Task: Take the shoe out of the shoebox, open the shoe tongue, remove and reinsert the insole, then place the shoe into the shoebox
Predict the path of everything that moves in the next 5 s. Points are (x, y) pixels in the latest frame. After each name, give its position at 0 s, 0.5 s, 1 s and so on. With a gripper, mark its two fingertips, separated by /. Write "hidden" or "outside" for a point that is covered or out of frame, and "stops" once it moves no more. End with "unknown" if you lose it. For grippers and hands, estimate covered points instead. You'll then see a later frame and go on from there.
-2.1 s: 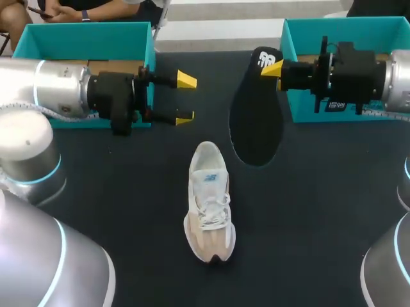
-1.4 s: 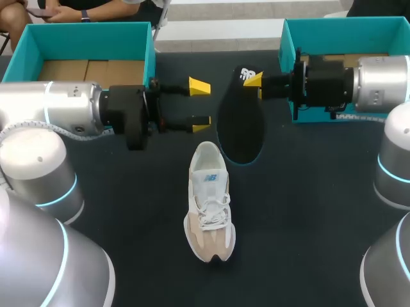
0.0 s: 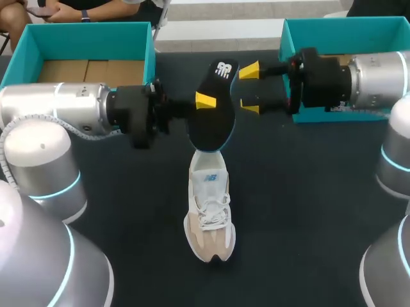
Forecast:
black and blue insole: (214, 107) (208, 109) (203, 110) (197, 111) (200, 109) (201, 101) (201, 94) (202, 93) (205, 99) (206, 107) (206, 111)
robot's left gripper: (215, 106)/(215, 109) (201, 108)/(201, 110) (199, 109)/(199, 111) (199, 109)/(199, 111) (203, 104)/(203, 107) (203, 101)/(202, 104) (202, 97)/(202, 99) (205, 92)/(204, 93) (204, 92)/(204, 91) (205, 93)/(204, 92) (204, 97)/(204, 95)
robot's right gripper: (239, 80)/(241, 104) (269, 82)/(270, 112) (278, 81)/(280, 112) (278, 81)/(280, 112) (278, 81)/(280, 112) (278, 81)/(280, 112) (278, 81)/(280, 112) (278, 81)/(280, 112) (278, 81)/(280, 112) (278, 81)/(280, 112) (276, 84)/(280, 114)

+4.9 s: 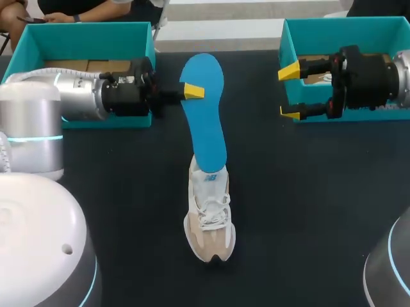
black and blue insole: (204, 109) (213, 116) (214, 124) stops
robot's left gripper: (204, 97)/(204, 96) (213, 103)/(213, 101) (215, 109)/(215, 107) stops
robot's right gripper: (278, 81)/(280, 112) (256, 84)/(274, 112) (253, 83)/(278, 109) (229, 89)/(264, 106) (201, 89)/(245, 97) (198, 90)/(244, 88) (193, 100)/(238, 97) (192, 101)/(237, 99) (185, 97)/(230, 97) (198, 91)/(242, 97) (239, 97)/(279, 106)

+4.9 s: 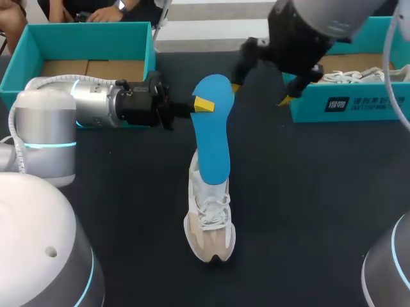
black and blue insole: (213, 126) (213, 126) (213, 126) (213, 126) (213, 126) (213, 126) (214, 110) (214, 99) (210, 88) (205, 86) (206, 96)
robot's left gripper: (213, 112)/(213, 110) (213, 112)/(213, 110) (213, 112)/(213, 110) (213, 112)/(213, 110) (213, 112)/(213, 110) (213, 112)/(213, 110) (215, 100)/(215, 99) (215, 98)/(214, 98) (214, 92)/(214, 94) (205, 93)/(204, 95) (207, 101)/(207, 103)
robot's right gripper: (234, 95)/(275, 104) (242, 100)/(276, 114) (240, 102)/(262, 122) (248, 103)/(255, 126) (261, 102)/(264, 125) stops

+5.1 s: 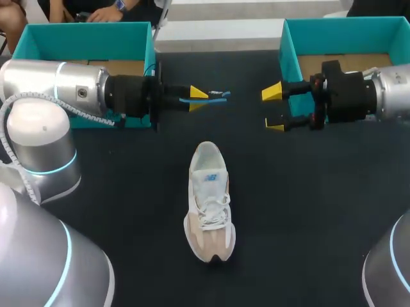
black and blue insole: (206, 98) (206, 102) (207, 107) (215, 110) (231, 110) (239, 110) (241, 109) (242, 106) (241, 97) (239, 88) (240, 83)
robot's left gripper: (208, 101)/(207, 103) (207, 103)/(207, 105) (208, 109)/(208, 111) (214, 112)/(214, 114) (234, 113)/(234, 114) (240, 113)/(240, 115) (240, 113)/(240, 115) (223, 95)/(224, 120) (195, 97)/(194, 133) (193, 97)/(193, 133) (177, 112)/(175, 150)
robot's right gripper: (262, 101)/(265, 124) (262, 101)/(265, 124) (262, 101)/(265, 124) (248, 107)/(250, 130) (229, 118)/(230, 130) (228, 122)/(229, 127) (228, 125)/(228, 127) (232, 116)/(232, 117) (227, 106)/(227, 106) (226, 108)/(227, 108) (228, 110)/(229, 109)

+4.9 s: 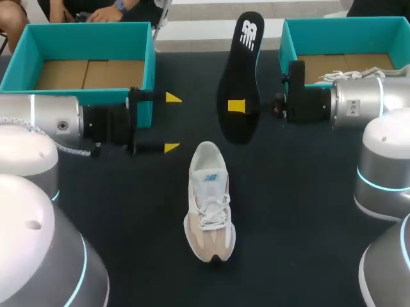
black and blue insole: (241, 81) (238, 91) (224, 104) (213, 108) (207, 113) (207, 119) (207, 125) (206, 134) (205, 141) stops
robot's left gripper: (180, 105)/(178, 143) (165, 135)/(161, 171) (168, 152)/(161, 185) (176, 154)/(172, 186) (184, 152)/(180, 183) (186, 154)/(182, 185) stops
robot's right gripper: (228, 108)/(228, 108) (226, 119)/(226, 119) (214, 132)/(213, 131) (201, 136)/(201, 135) (197, 137)/(197, 137) (198, 139)/(198, 138) (199, 148)/(199, 148) (198, 159)/(198, 158) (197, 172)/(197, 172) (197, 166)/(197, 164) (196, 162)/(196, 159)

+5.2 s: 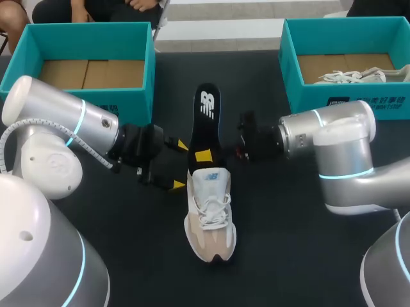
black and blue insole: (207, 141) (207, 158) (208, 160) (209, 164) (209, 169) (209, 173) (208, 177) (208, 186) (208, 193) (208, 196) (209, 203)
robot's right gripper: (196, 160)/(196, 159) (197, 177)/(197, 177) (197, 172)/(198, 171) (201, 164)/(201, 164) (201, 179)/(201, 179) (198, 182)/(199, 182) (201, 169)/(202, 169) (202, 183)/(203, 183) (200, 184)/(201, 185) (202, 171)/(204, 171) (205, 188)/(205, 188)

